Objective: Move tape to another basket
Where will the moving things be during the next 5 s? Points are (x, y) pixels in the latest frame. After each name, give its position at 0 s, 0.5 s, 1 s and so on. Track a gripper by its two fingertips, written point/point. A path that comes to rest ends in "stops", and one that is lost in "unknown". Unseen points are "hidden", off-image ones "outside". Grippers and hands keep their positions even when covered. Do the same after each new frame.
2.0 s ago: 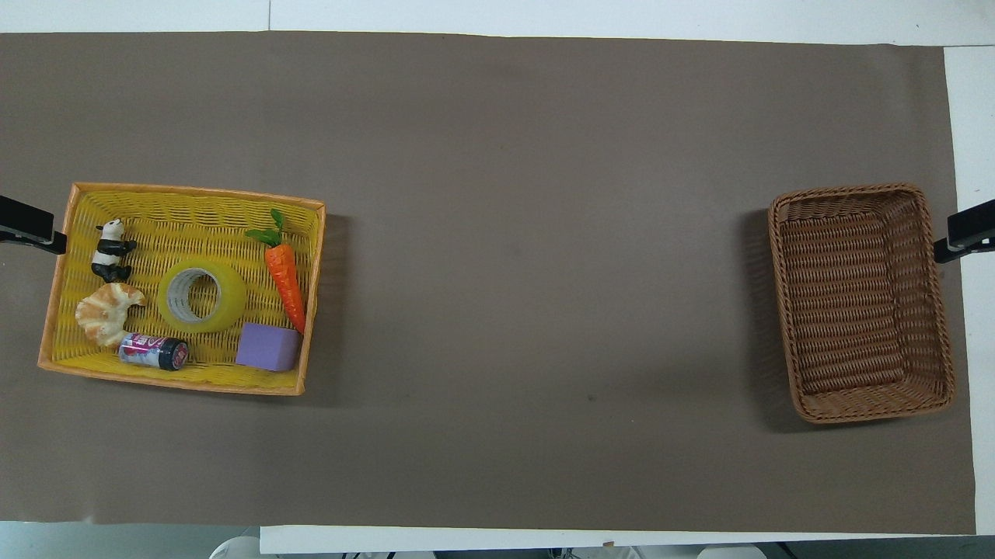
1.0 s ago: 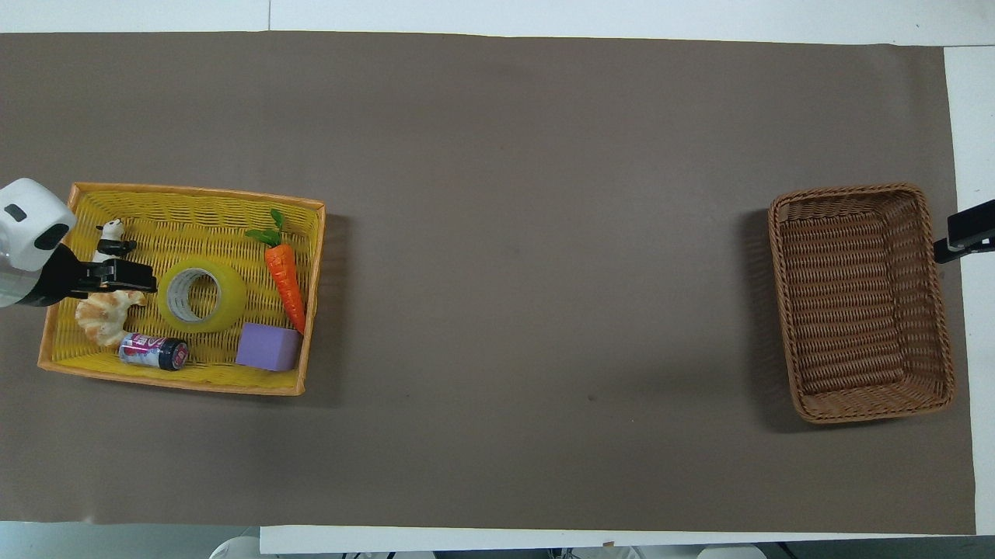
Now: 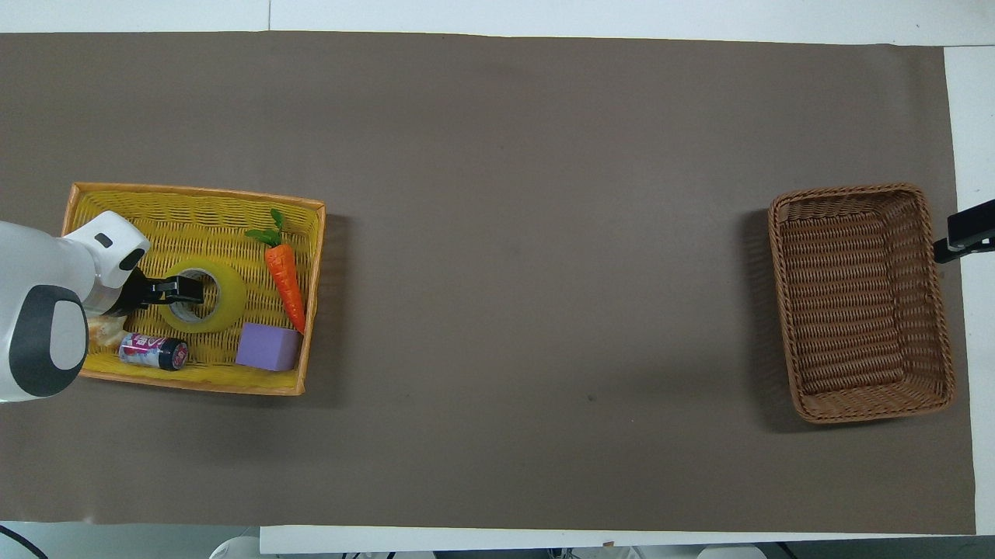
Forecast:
yellow tape roll: (202, 295) (209, 294) (201, 269) (241, 232) (394, 234) (435, 225) (428, 226) (426, 228) stops
robot's left gripper: (196, 295)/(144, 301) (204, 298)/(173, 301) (177, 278)/(164, 280) (232, 209)/(218, 214) (379, 231)/(365, 236) (418, 238)/(404, 244) (406, 243)/(391, 249) (406, 244)/(391, 249) (405, 247)/(391, 252) stops
robot's right gripper: outside/(942, 253) outside/(942, 253) outside/(942, 253) outside/(942, 253) outside/(942, 253) (990, 257)/(917, 247) (838, 229)/(794, 220) (673, 217)/(648, 203) (536, 227)/(511, 199) (497, 242)/(470, 208) (476, 251)/(445, 219)

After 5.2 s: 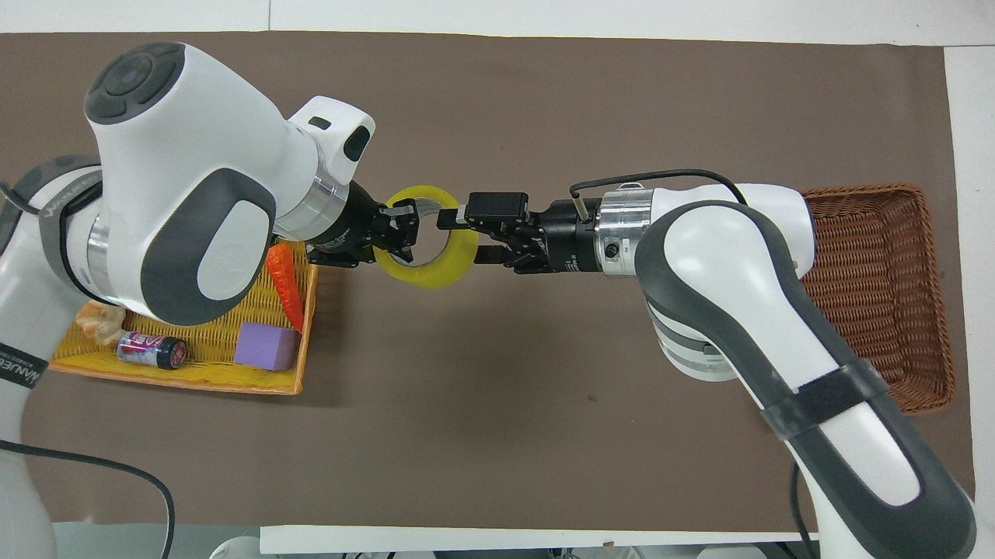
yellow tape roll: (424, 236) (421, 236) (424, 234) (465, 220) (602, 213) (806, 239) (855, 289) (844, 303) stops
robot's left gripper: (404, 253)/(389, 258) (401, 253)/(387, 258) (404, 252)/(384, 260) (382, 227)/(318, 257) (145, 218)/(73, 245) (6, 234)/outside (15, 233)/outside (14, 229)/outside (36, 223)/outside (23, 218)/outside (18, 218)/outside
robot's right gripper: (475, 252)/(443, 220) (461, 244)/(441, 227) (460, 244)/(441, 228) (481, 228)/(464, 211) (639, 209)/(626, 195) (837, 244)/(829, 235) (882, 284)/(877, 284) (869, 298)/(863, 300) (875, 303)/(864, 305) (951, 268)/(918, 283) outside/(957, 248)

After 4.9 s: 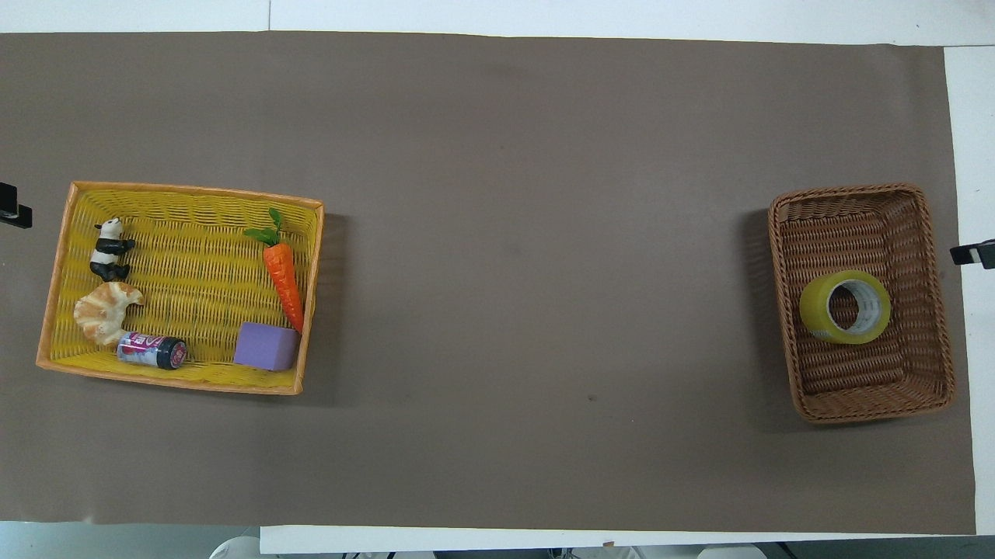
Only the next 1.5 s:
robot's left gripper: (18, 217)/outside (26, 220)/outside (76, 220)/outside (87, 224)/(2, 222)
robot's right gripper: outside/(956, 253) outside/(931, 271) outside/(931, 249) outside/(931, 247)

